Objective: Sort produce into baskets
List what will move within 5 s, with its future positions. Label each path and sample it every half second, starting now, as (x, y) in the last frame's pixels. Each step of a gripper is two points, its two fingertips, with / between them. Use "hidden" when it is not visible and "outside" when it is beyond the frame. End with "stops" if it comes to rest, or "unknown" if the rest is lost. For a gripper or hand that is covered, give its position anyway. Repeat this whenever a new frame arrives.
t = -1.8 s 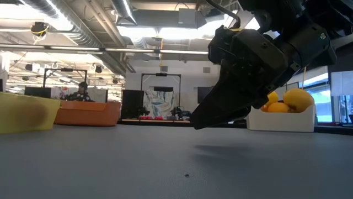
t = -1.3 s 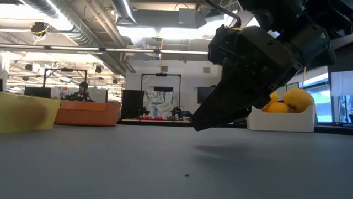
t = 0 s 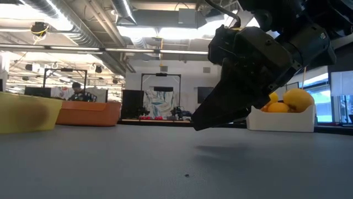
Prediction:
dark red round fruit: hidden hidden hidden (0, 44) (3, 85) (2, 102) (2, 102) (2, 102) (2, 102) hidden hidden

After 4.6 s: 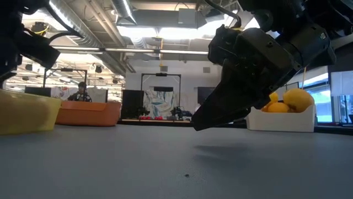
robot's left gripper: outside outside outside outside (45, 56)/(38, 20) (82, 14)/outside (91, 16)/outside (96, 40)/outside (96, 51)/(89, 11) stops
robot's right gripper: (195, 122)/(196, 129) (195, 121)/(196, 129) (195, 122)/(196, 129) (199, 116)/(198, 125) (222, 89)/(218, 101) (253, 71)/(246, 81) (296, 71)/(290, 81) outside outside outside outside

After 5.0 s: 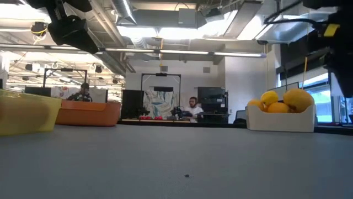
red tomato: hidden hidden hidden hidden hidden hidden hidden hidden hidden (268, 118) (232, 116)
robot's left gripper: (97, 51)/(88, 12) (97, 51)/(88, 12) (97, 51)/(88, 12) (97, 51)/(88, 12) (97, 51)/(88, 12) (97, 51)/(88, 12) (97, 51)/(88, 12) (97, 51)/(88, 12) (97, 51)/(88, 12) (112, 40)/outside (136, 73)/(140, 39)
robot's right gripper: outside outside outside outside outside outside outside outside (352, 122)/(332, 113) (283, 121)/(273, 117) (233, 108)/(231, 110)

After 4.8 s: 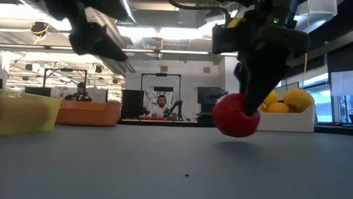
red tomato: (236, 116) (226, 117) (216, 118) (207, 118) (207, 118) (207, 118) (208, 113) (169, 79) (70, 15) (3, 40) (4, 79)
robot's left gripper: (125, 58)/(125, 20) (145, 87)/(155, 58) (152, 87)/(163, 56) (155, 84)/(167, 52) (182, 84)/(198, 53) (211, 91)/(230, 75) (208, 126)/(222, 123) (201, 78)/(212, 59) (85, 33)/(80, 16) (2, 49)/outside (2, 80)/outside
robot's right gripper: (247, 114)/(243, 114) (223, 111)/(221, 114) (205, 99)/(205, 107) (239, 84)/(229, 92) (324, 123)/(296, 110) outside/(328, 136) outside/(326, 136) (345, 155)/(319, 134) (331, 150)/(309, 132) (321, 145)/(300, 129) (316, 141)/(296, 127)

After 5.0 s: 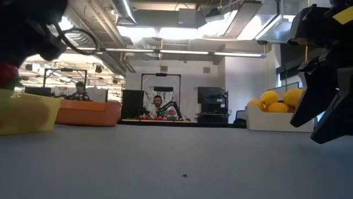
red tomato: (4, 79) (5, 86) (4, 90) hidden hidden hidden hidden hidden hidden hidden hidden
robot's left gripper: (2, 80)/outside (8, 88)/outside (12, 87)/outside (16, 74)/outside (10, 74)/outside (40, 57)/(1, 31) (65, 40)/outside (65, 61)/(28, 35) (65, 63)/(26, 39) (69, 60)/(26, 35) (70, 59)/(28, 33)
robot's right gripper: (316, 141)/(296, 127) (315, 141)/(296, 127) (314, 139)/(295, 127) (315, 140)/(294, 127) (324, 144)/(298, 130) outside outside outside outside outside outside

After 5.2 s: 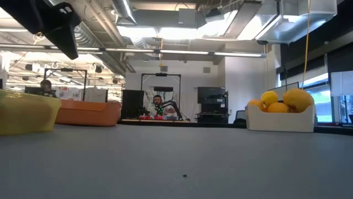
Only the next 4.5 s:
red tomato: hidden hidden (222, 49) (172, 40) (122, 45) (71, 50) (30, 46) (18, 65) (18, 75) (18, 83)
robot's left gripper: (74, 58)/(36, 32) (99, 45)/(80, 19) (98, 28)/outside (83, 0)/outside outside outside outside stops
robot's right gripper: outside outside/(351, 84) (232, 40)/(229, 53) (180, 33)/(184, 46) (130, 38)/(139, 51) (74, 44)/(90, 58) (25, 37)/(47, 52) (17, 55)/(50, 75) (40, 63)/(71, 76) (130, 31)/(138, 40)

